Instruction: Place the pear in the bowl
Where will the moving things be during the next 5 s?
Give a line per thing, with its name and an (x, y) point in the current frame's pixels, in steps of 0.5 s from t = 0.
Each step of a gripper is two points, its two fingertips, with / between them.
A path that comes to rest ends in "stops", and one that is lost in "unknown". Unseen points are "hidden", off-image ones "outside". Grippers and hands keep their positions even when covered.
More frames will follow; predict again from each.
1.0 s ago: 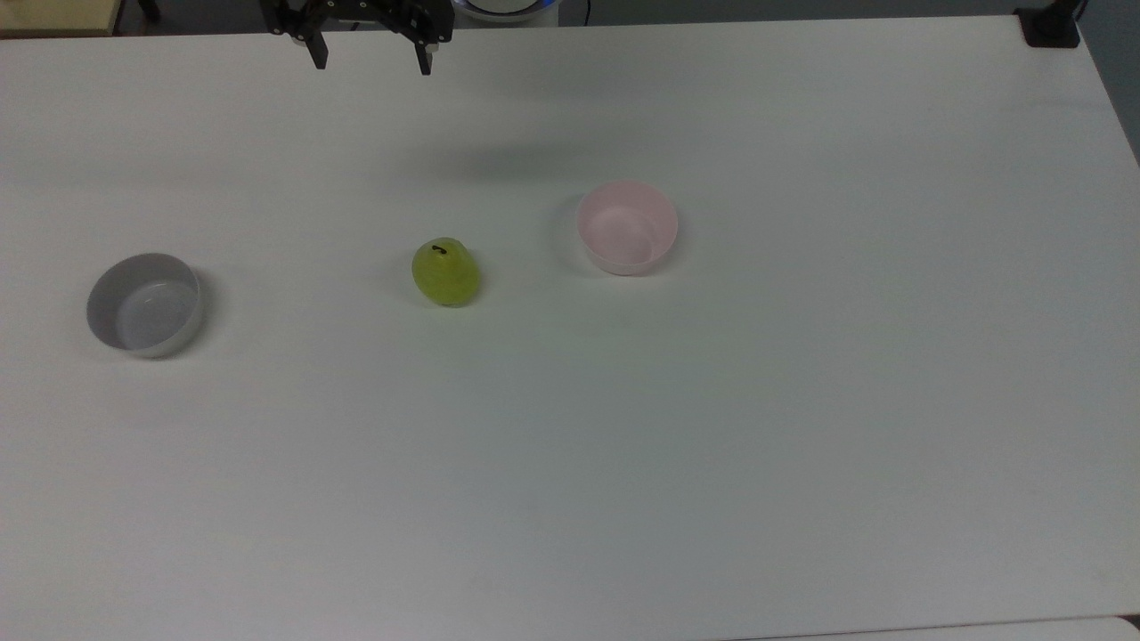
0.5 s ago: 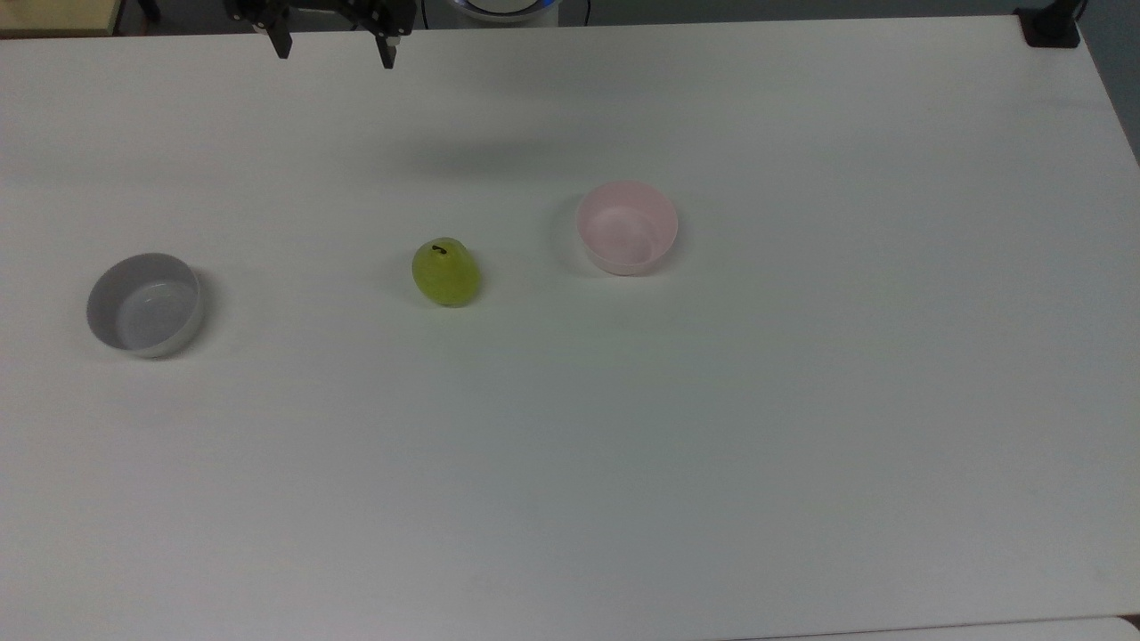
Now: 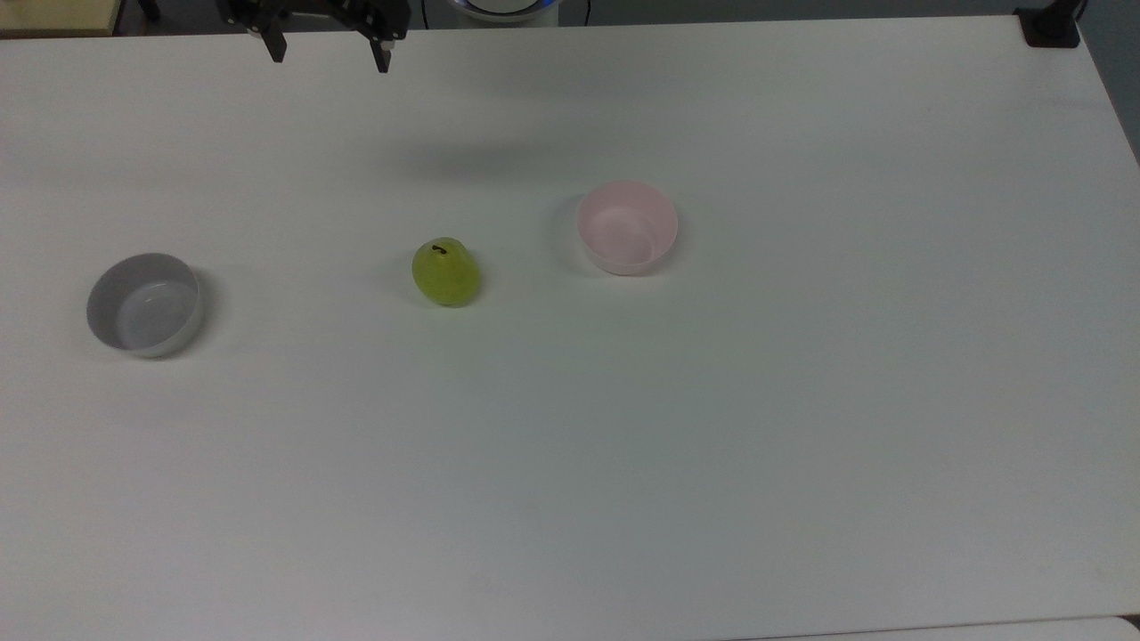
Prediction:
green pear: (445, 272) (445, 272) (445, 272) (445, 272) (445, 272) (430, 251) (443, 213) (497, 176) (629, 164) (642, 212) (634, 231)
gripper: (286, 56)/(380, 65) (345, 114)/(438, 113) (393, 211)/(475, 200) (404, 247)/(478, 233) (414, 262)/(476, 249) (415, 261)/(469, 250) (362, 170)/(428, 161) (454, 171)/(518, 156) (594, 163)/(652, 143) (611, 207)/(661, 187) (614, 233)/(661, 214)

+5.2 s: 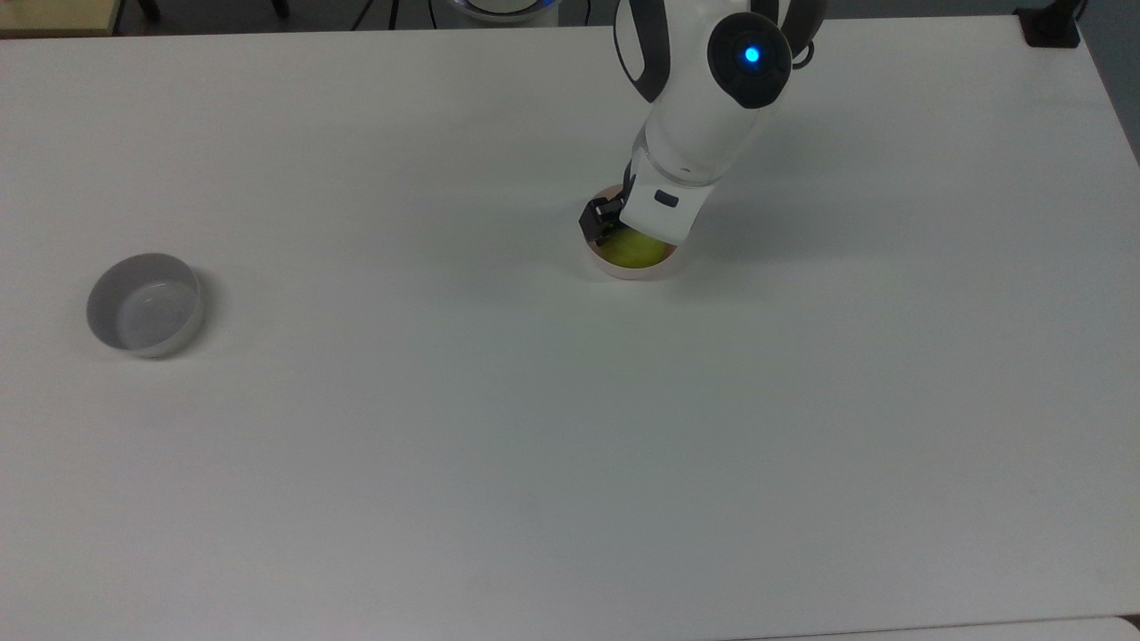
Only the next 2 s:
gripper: (606, 233)/(659, 213) (584, 182)/(663, 165) (422, 102)/(518, 103) (323, 87)/(417, 99) (300, 79)/(394, 94)

